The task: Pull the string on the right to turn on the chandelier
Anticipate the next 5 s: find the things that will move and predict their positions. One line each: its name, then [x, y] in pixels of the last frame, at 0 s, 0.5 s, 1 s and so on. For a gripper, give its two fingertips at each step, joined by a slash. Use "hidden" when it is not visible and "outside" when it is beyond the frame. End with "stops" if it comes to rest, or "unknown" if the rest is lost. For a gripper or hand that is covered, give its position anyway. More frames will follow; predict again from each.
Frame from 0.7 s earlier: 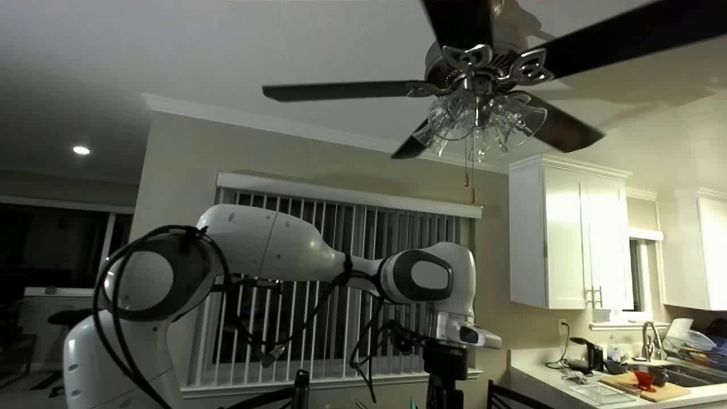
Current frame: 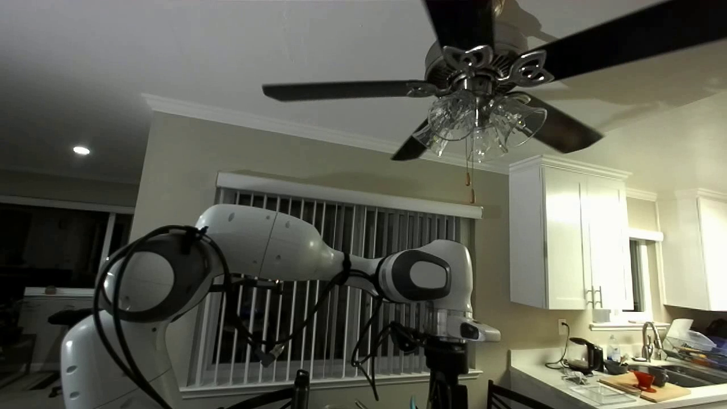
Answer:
gripper: outside [463, 388]/[445, 372] [465, 316]/[444, 307] [459, 262]/[437, 258] [465, 235]/[443, 232] [467, 213]/[445, 212] [469, 202]/[447, 202] [474, 195]/[453, 197] [481, 193]/[465, 195] [484, 196]/[477, 197] [483, 196]/[479, 196]

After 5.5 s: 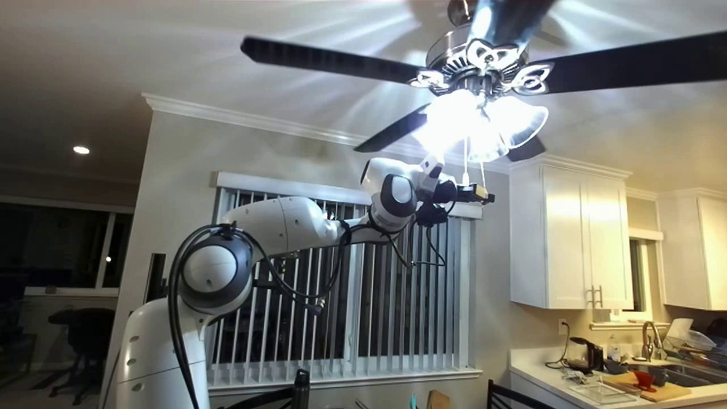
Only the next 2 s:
gripper: [494, 199]/[489, 200] [492, 213]/[481, 215] [500, 266]/[483, 268] [509, 299]/[491, 296] [508, 300]/[490, 297]

